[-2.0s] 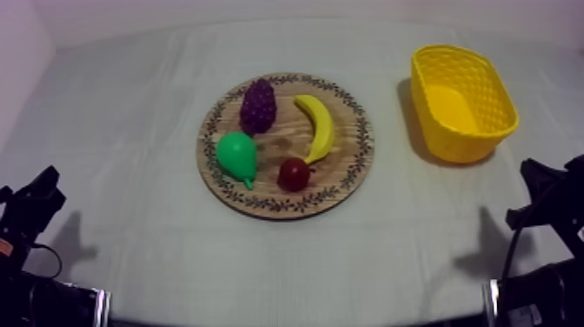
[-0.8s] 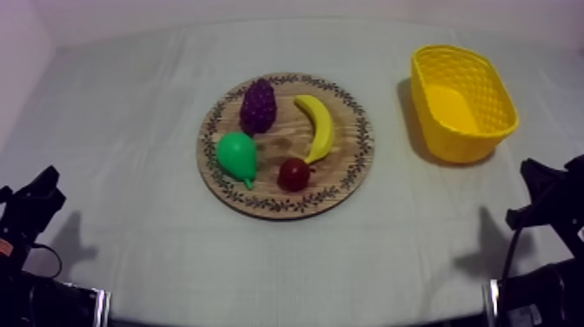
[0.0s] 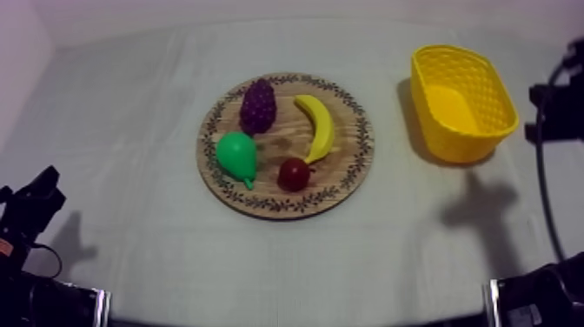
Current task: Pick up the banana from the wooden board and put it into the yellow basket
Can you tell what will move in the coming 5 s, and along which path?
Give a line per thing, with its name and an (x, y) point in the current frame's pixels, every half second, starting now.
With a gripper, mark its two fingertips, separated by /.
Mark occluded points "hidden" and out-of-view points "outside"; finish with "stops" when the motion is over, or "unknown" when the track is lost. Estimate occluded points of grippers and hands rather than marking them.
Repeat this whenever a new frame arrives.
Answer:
robot's right gripper: (532, 91)/(532, 91) outside outside (301, 82)/(302, 82) (314, 81)/(315, 81) (320, 83)/(320, 83) (291, 93)/(338, 83) (289, 91)/(350, 79) (291, 109)/(348, 96) (297, 122)/(348, 109) (296, 128)/(344, 114)

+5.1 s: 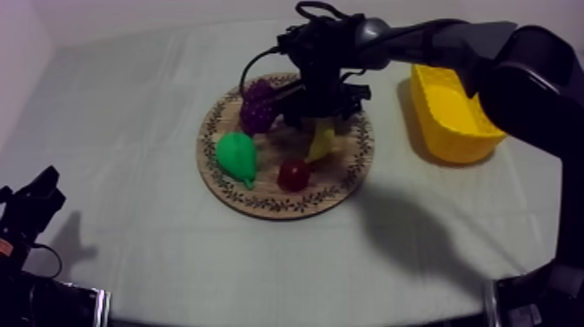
yellow banana: (320, 127) (323, 126) (322, 126) (342, 95) (371, 48) (466, 30) (476, 58) (472, 72) (468, 80) (465, 88) (461, 99)
robot's right gripper: (297, 129)/(341, 115) (309, 122)/(335, 115) (312, 126)/(331, 120) (314, 108)/(333, 102) (360, 39)/(381, 35) (460, 20)/(479, 21) (466, 50)/(485, 51) (462, 65)/(480, 66) (456, 81)/(474, 81) (453, 86)/(473, 86) (446, 88)/(479, 88)

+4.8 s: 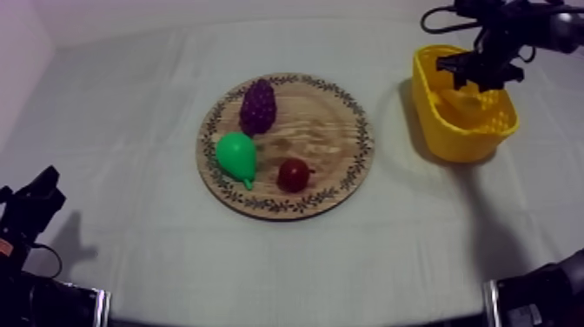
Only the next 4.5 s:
yellow banana: (464, 92) (460, 105) stops
robot's right gripper: (449, 88)/(476, 88) (443, 87)/(482, 88) (444, 78)/(488, 81) (481, 19)/(520, 24) (537, 37)/(545, 38) (535, 136)/(535, 136) (522, 169)/(523, 169) (530, 166)/(531, 166) (532, 164)/(533, 164) unknown

